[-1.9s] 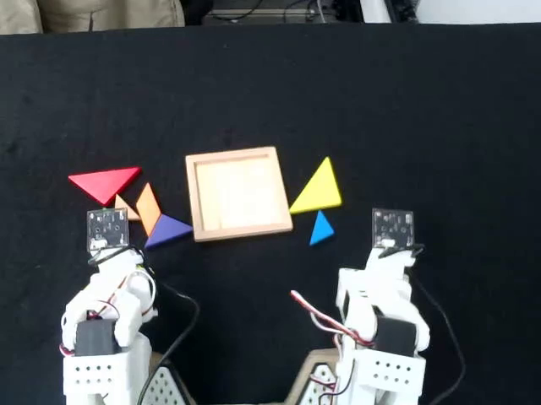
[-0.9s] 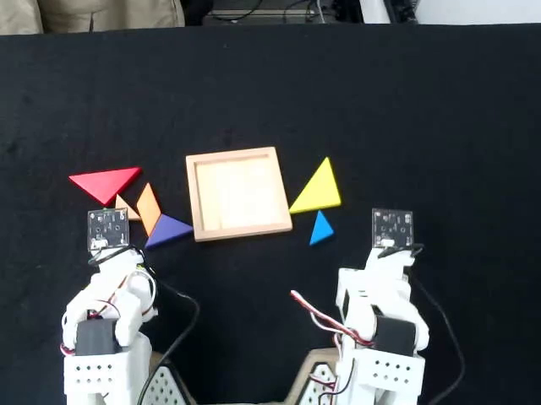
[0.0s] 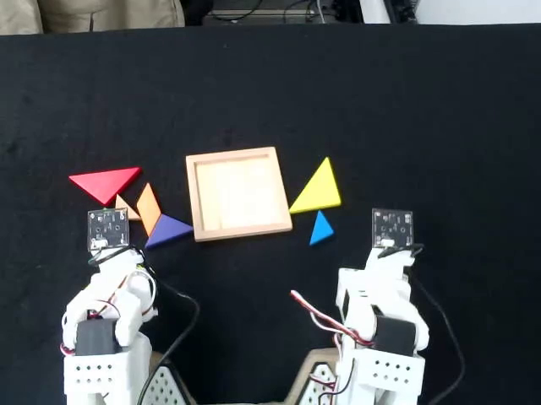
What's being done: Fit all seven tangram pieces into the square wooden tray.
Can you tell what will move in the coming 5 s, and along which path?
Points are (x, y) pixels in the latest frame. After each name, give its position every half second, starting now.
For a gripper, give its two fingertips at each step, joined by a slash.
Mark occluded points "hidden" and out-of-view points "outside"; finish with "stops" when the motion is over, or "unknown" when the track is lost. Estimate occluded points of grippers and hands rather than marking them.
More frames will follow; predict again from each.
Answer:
left gripper: (114, 283)/(135, 274) (114, 283)/(135, 274) (114, 283)/(135, 274) (113, 274)/(141, 266) (112, 265)/(147, 258) (105, 239)/(141, 230) (99, 215)/(144, 205) (105, 217)/(155, 213) (109, 216)/(151, 207) (113, 216)/(155, 206) (115, 216)/(159, 206)
right gripper: (387, 285)/(375, 285) (387, 285)/(375, 285) (387, 285)/(375, 285) (385, 271)/(373, 271) (383, 256)/(371, 257) (383, 241)/(370, 243) (387, 217)/(372, 219) (389, 178)/(368, 178) (347, 175)/(323, 172) (339, 187)/(312, 176) (338, 192)/(311, 178)

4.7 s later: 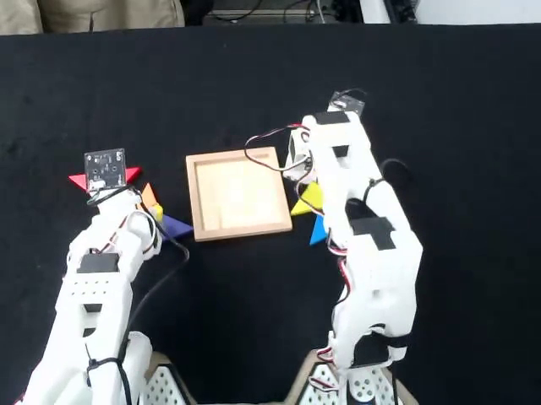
large yellow triangle: (320, 193) (320, 192) (320, 191) (320, 190) (322, 186) (269, 178) (236, 182) (226, 185) (228, 189) stops
left gripper: (115, 216)/(158, 207) (116, 216)/(159, 206) (116, 216)/(159, 206) (116, 216)/(159, 206) (116, 216)/(159, 206) (99, 218)/(134, 204) (92, 220)/(124, 205) (88, 216)/(120, 198) stops
right gripper: (339, 193)/(311, 179) (338, 192)/(310, 177) (339, 189)/(313, 176) (339, 186)/(315, 175) (340, 180)/(317, 173) (284, 169)/(260, 174) (249, 173)/(225, 185) (239, 176)/(214, 186) (237, 176)/(211, 188) (275, 167)/(255, 175) (278, 169)/(260, 175)

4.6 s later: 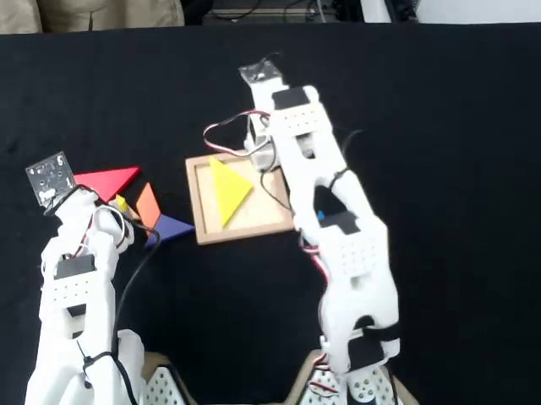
large yellow triangle: (228, 189) (228, 190) (227, 191) (213, 199) (210, 200) (211, 199) (217, 197) stops
left gripper: (87, 215)/(119, 197) (87, 215)/(119, 197) (87, 215)/(119, 197) (87, 215)/(119, 197) (87, 215)/(119, 197) (87, 215)/(119, 197) (85, 213)/(118, 195) (76, 200)/(109, 190) (66, 188)/(101, 184) (70, 174)/(102, 182) (77, 160)/(104, 181)
right gripper: (285, 165)/(265, 171) (276, 170)/(259, 176) (267, 175)/(253, 181) (239, 181)/(226, 187) (235, 177)/(221, 184) (271, 176)/(257, 182) (290, 172)/(276, 178) (322, 172)/(309, 176) (355, 172)/(342, 175) (366, 183)/(353, 184) (372, 196)/(359, 196)

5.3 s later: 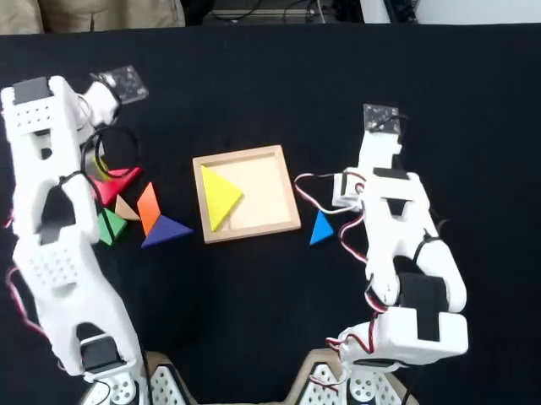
large red triangle: (105, 183) (105, 183) (101, 175) (98, 167) (96, 164) (95, 164) (99, 183) stops
left gripper: (81, 152)/(106, 180) (90, 163)/(110, 192) (88, 163)/(106, 191) (81, 156)/(96, 176) (69, 121)/(92, 135) (68, 123)/(94, 137) (52, 158)/(72, 180) (36, 148)/(56, 173) (56, 169)/(82, 198) (77, 187)/(109, 219) (83, 183)/(113, 215)

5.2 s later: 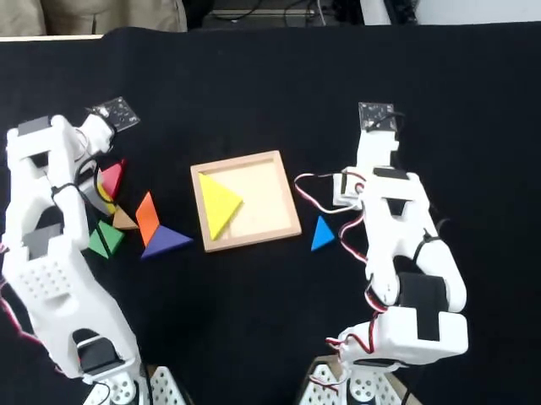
large red triangle: (100, 186) (99, 186) (99, 186) (98, 185) (97, 183) (107, 169) (101, 173) stops
left gripper: (85, 181)/(113, 214) (92, 178)/(117, 213) (92, 178)/(114, 214) (92, 177)/(114, 212) (91, 175)/(112, 209) (94, 154)/(116, 178) (111, 142)/(146, 157) (104, 147)/(145, 164) (91, 156)/(135, 176) (88, 164)/(138, 185) (81, 159)/(127, 176)

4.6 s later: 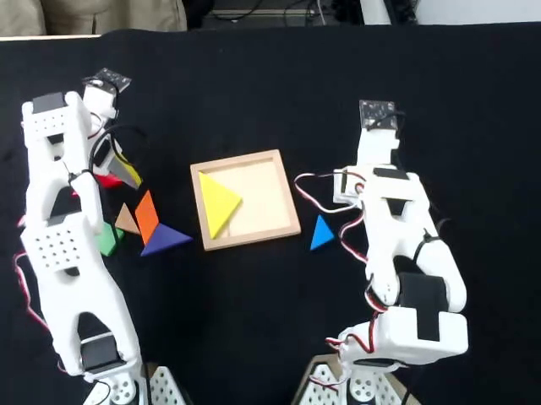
large red triangle: (99, 175) (101, 173) (101, 173) (99, 170) (97, 166) (118, 170) (174, 184) (229, 199) (243, 212) (268, 222) (268, 222)
left gripper: (88, 165)/(139, 187) (79, 158)/(124, 173) (86, 166)/(129, 187) (86, 163)/(128, 181) (86, 160)/(127, 175) (107, 162)/(148, 174) (162, 172)/(201, 181) (216, 181)/(255, 189) (232, 192)/(265, 199) (258, 202)/(292, 203) (220, 152)/(276, 136)
right gripper: (374, 202)/(362, 201) (374, 202)/(362, 201) (374, 202)/(362, 201) (374, 202)/(362, 201) (374, 202)/(362, 201) (379, 202)/(366, 201) (390, 203)/(378, 201) (402, 203)/(389, 201) stops

